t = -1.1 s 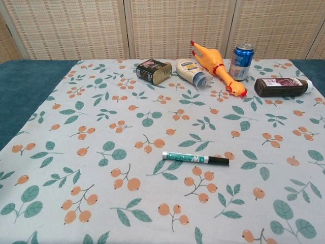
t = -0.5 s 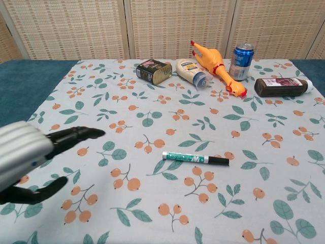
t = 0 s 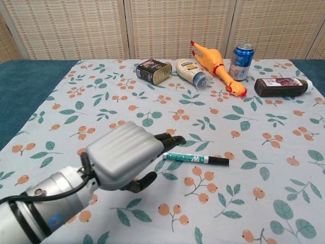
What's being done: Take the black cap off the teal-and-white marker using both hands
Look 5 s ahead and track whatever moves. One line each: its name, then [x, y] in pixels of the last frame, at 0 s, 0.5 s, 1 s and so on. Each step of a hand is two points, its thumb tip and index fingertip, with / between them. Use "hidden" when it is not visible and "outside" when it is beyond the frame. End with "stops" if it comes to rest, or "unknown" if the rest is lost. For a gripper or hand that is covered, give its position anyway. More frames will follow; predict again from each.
teal-and-white marker: [188, 158] [188, 158] [188, 158] [187, 159] [186, 161] [187, 157] [192, 149] [196, 145] [200, 150] stops
black marker cap: [219, 161] [219, 161] [219, 161] [218, 161] [216, 162] [219, 158] [227, 150] [236, 142] [243, 148] stops
left robot hand: [155, 174]/[184, 141] [168, 169]/[184, 151] [171, 163]/[178, 153] [170, 163]/[175, 155] [169, 164]/[173, 156] [169, 161]/[173, 153] [170, 155]/[176, 145] [173, 152]/[182, 140] [176, 157]/[185, 145] stops
right robot hand: outside outside outside outside outside outside outside [273, 162]/[254, 126] [247, 156]/[238, 134] [243, 157]/[238, 141] [243, 155]/[239, 142]

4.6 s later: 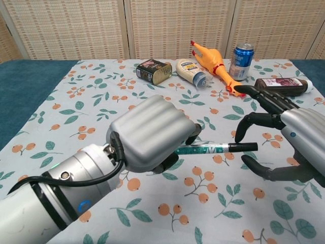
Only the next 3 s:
teal-and-white marker: [200, 149] [201, 150] [200, 148] [194, 140] [178, 146] [171, 149] [171, 148]
black marker cap: [243, 147] [244, 148] [247, 147] [266, 138] [268, 146] [249, 157] [237, 161]
left robot hand: [176, 156]/[185, 145] [177, 157]/[186, 146] [176, 154]/[186, 143] [168, 147]/[178, 135] [155, 151]/[163, 141] [152, 154]/[173, 133] [107, 150]/[135, 103]
right robot hand: [243, 157]/[238, 141] [243, 155]/[240, 142] [245, 153]/[243, 140] [264, 145]/[263, 132] [267, 151]/[264, 140] [271, 159]/[257, 129] outside

